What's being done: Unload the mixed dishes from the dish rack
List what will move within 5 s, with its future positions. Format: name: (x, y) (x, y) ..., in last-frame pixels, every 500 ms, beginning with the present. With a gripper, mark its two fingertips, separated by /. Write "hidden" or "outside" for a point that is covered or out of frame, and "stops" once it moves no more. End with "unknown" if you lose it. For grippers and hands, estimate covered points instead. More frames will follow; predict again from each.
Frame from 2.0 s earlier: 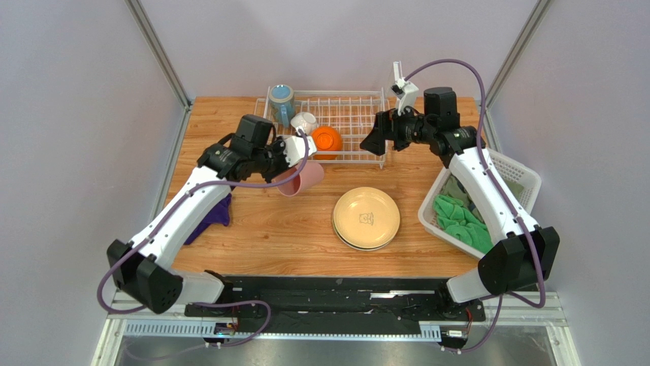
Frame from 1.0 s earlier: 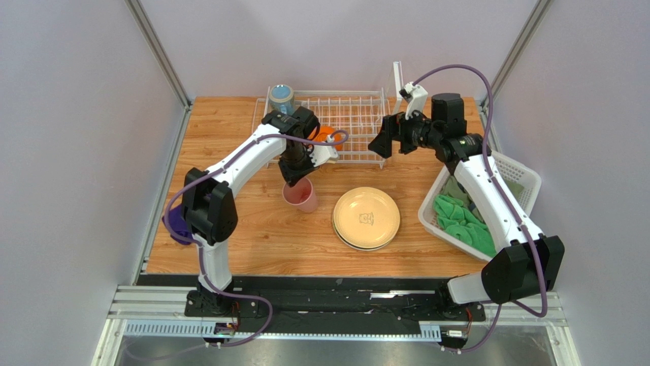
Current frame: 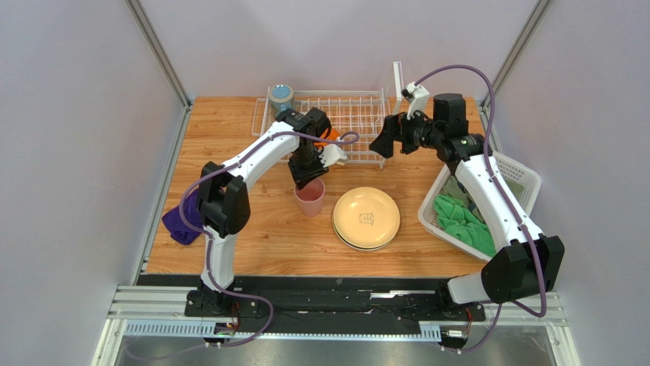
robot's left gripper: (300, 184)/(302, 190) (301, 177)/(306, 190) (301, 147)/(311, 171) (288, 138)/(303, 164) (279, 134)/(297, 159) (278, 136)/(296, 161) stops
robot's right gripper: (371, 146)/(392, 138) (371, 146)/(393, 137) (368, 146)/(390, 139) (356, 129)/(376, 126) (344, 132)/(363, 129) (335, 134)/(353, 131) (332, 136)/(349, 135) (329, 140)/(345, 140) (327, 143)/(341, 144) (324, 144)/(338, 145) (323, 144)/(333, 144)

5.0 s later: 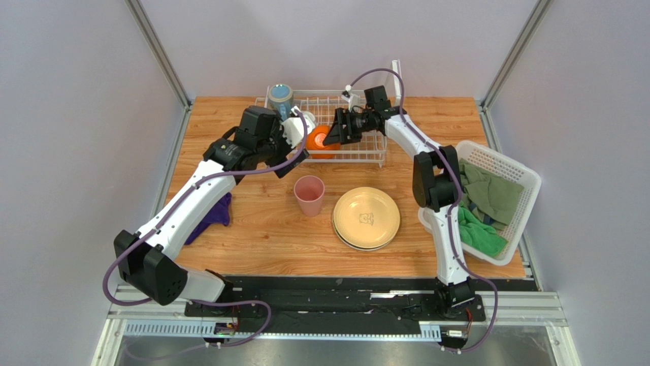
orange bowl with white inside: (323, 141) (323, 140) (322, 137) (322, 129) (327, 111) (340, 105) hidden (332, 157) (325, 160) (318, 163) (315, 164)
robot's left gripper: (274, 138)/(292, 162) (274, 138)/(292, 162) (273, 136)/(292, 161) (271, 135)/(290, 159) (262, 133)/(284, 155) (259, 134)/(282, 155) (267, 132)/(289, 151) (273, 130)/(294, 147) (278, 135)/(299, 148) (279, 137)/(299, 150) (282, 144)/(301, 156)
robot's right gripper: (324, 144)/(334, 144) (323, 143)/(333, 143) (323, 138)/(332, 138) (323, 131)/(333, 130) (330, 114)/(342, 109) (343, 117)/(358, 107) (336, 150)/(350, 130) (340, 169)/(348, 149) (329, 174)/(333, 159) (323, 180)/(322, 168) (321, 181)/(321, 169)

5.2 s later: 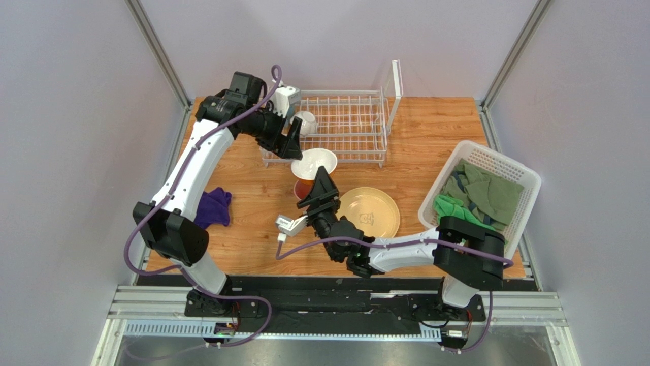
orange bowl with white inside: (314, 165) (312, 164) (308, 162) (306, 167) (304, 166) (299, 159) (290, 148) (273, 159) (267, 179) (267, 189) (268, 191)
robot's left gripper: (285, 147)/(303, 157) (292, 155)/(305, 163) (299, 161)/(301, 163) (300, 162)/(300, 162) (298, 157)/(298, 157) (293, 152)/(293, 152) (284, 140)/(284, 140) (264, 153)/(264, 153) (258, 177)/(258, 177) (256, 184)/(256, 184) (259, 186)/(259, 186)
robot's right gripper: (320, 181)/(319, 170) (317, 179)/(316, 169) (314, 178)/(312, 169) (311, 181)/(308, 172) (319, 178)/(320, 164) (320, 178)/(323, 164) (326, 177)/(333, 160) (346, 164)/(362, 143) (359, 150)/(383, 128) (359, 148)/(385, 126) (355, 151)/(379, 128)

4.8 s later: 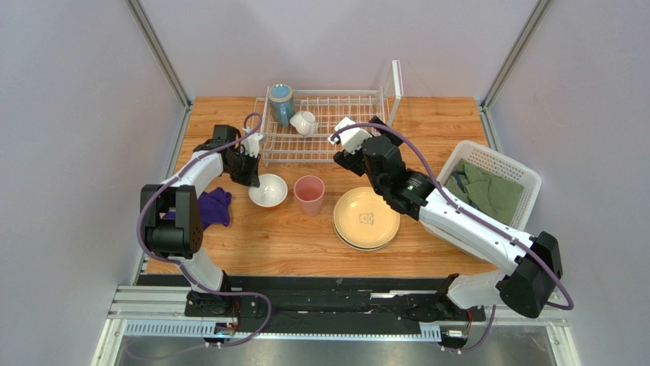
robot's left gripper: (258, 185)/(258, 185) (259, 186)/(259, 186) (258, 191)/(262, 193) (253, 185)/(265, 189) (245, 173)/(265, 181) (241, 167)/(263, 176) (237, 164)/(258, 172) stops
robot's right gripper: (357, 152)/(381, 129) (353, 153)/(375, 130) (346, 145)/(368, 122) (331, 127)/(354, 105) (308, 124)/(330, 105) (301, 132)/(321, 113) (296, 133)/(315, 115) (295, 136)/(314, 119) (296, 134)/(314, 116) (296, 133)/(311, 117) (299, 127)/(310, 116)

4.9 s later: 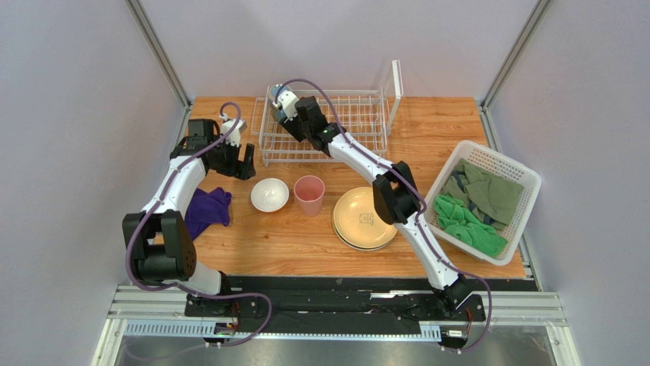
small patterned bowl: hidden hidden hidden hidden hidden hidden (312, 118) (311, 121) (308, 125) (305, 127) (301, 129)
robot's left gripper: (233, 167)/(255, 174) (234, 165)/(255, 171) (234, 165)/(255, 171) (234, 164)/(255, 170) (234, 163)/(255, 170) (234, 150)/(255, 158) (237, 138)/(258, 147) (243, 125)/(263, 137) (250, 119)/(269, 133) (263, 123)/(279, 137) (275, 121)/(289, 136)
robot's right gripper: (299, 128)/(310, 116) (299, 125)/(309, 115) (300, 124)/(309, 115) (298, 124)/(307, 115) (298, 118)/(308, 109) (299, 109)/(310, 100) (302, 116)/(314, 109) (301, 117)/(312, 110) (303, 117)/(314, 111) (300, 121)/(310, 116) (297, 121)/(307, 116)

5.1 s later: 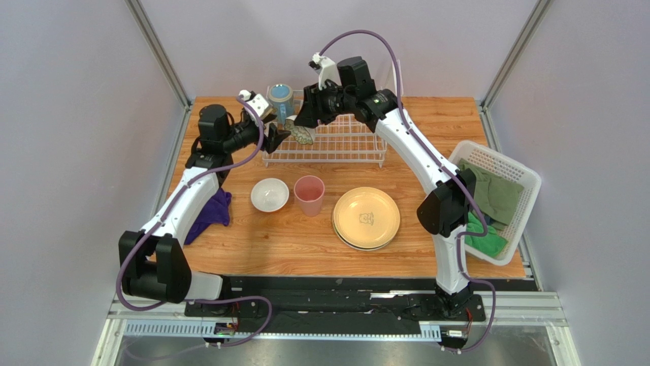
small patterned bowl: (301, 130) (298, 137) (297, 140) (294, 140) (281, 155) (261, 178) (264, 187) (269, 192) stops
robot's left gripper: (277, 117)/(291, 133) (285, 122)/(293, 132) (292, 129)/(292, 129) (288, 129)/(288, 129) (271, 146)/(271, 146) (254, 168)/(254, 168) (260, 183)/(260, 183) (264, 183)/(264, 183) stops
robot's right gripper: (296, 122)/(305, 117) (295, 129)/(304, 124) (294, 129)/(303, 125) (292, 132)/(307, 124) (296, 127)/(313, 118) (305, 131)/(322, 123) (307, 140)/(324, 133) (310, 141)/(327, 133) stops

